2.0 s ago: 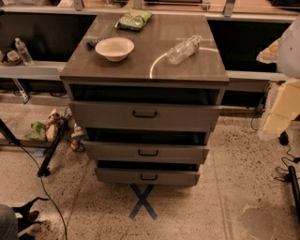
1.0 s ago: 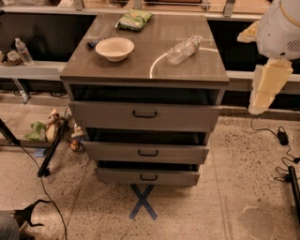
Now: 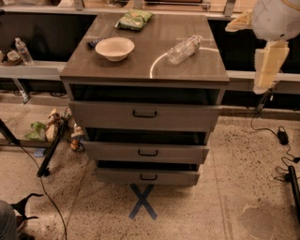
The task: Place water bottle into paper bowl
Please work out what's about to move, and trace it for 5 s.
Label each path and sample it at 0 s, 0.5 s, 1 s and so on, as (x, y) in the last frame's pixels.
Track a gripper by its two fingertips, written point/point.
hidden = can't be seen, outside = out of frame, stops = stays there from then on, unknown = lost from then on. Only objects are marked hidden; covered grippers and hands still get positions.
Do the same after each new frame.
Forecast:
clear plastic water bottle: (185, 50) (185, 50) (185, 50) (185, 50) (185, 50) (185, 50) (185, 50) (184, 49) (181, 49) (181, 49) (184, 42)
robot gripper: (226, 30)/(259, 92) (218, 25)/(255, 83) (207, 23)/(247, 73) (193, 28)/(234, 72) (184, 32)/(227, 68) (172, 36)/(217, 64) (165, 36)/(206, 61) (164, 41)/(199, 61) (172, 51)/(190, 60) (170, 52)/(187, 62) (171, 45)/(188, 55)

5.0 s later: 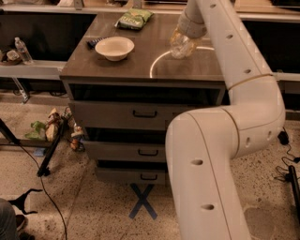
clear plastic water bottle: (184, 42) (182, 29) (173, 26) (158, 26) (146, 25) (136, 23) (127, 21) (118, 20) (110, 20) (108, 21) (114, 27)
robot gripper: (171, 45)/(188, 55) (168, 31)/(186, 43) (157, 26)/(175, 42) (145, 27)/(161, 42) (135, 26)/(150, 40) (127, 24)/(142, 37) (118, 20)/(133, 34) (109, 20)/(123, 35) (103, 20)/(116, 35) (101, 21)/(113, 37) (107, 25)/(120, 42)

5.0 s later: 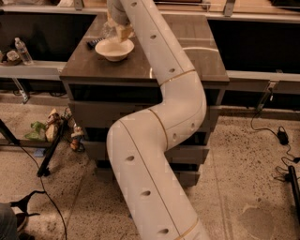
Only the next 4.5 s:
clear plastic water bottle: (114, 27) (112, 30) (111, 35) (112, 36) (114, 38) (117, 42) stops
white paper bowl: (115, 49) (115, 49) (115, 48) (116, 48) (116, 49) (118, 53) stops
robot gripper: (107, 25)/(120, 42) (104, 29)/(117, 45) (103, 33)/(116, 49) (102, 32)/(119, 50) (99, 28)/(123, 53) (92, 15)/(129, 55) (91, 12)/(129, 54) (99, 4)/(136, 46) (117, 3)/(153, 43) (129, 2)/(165, 41)

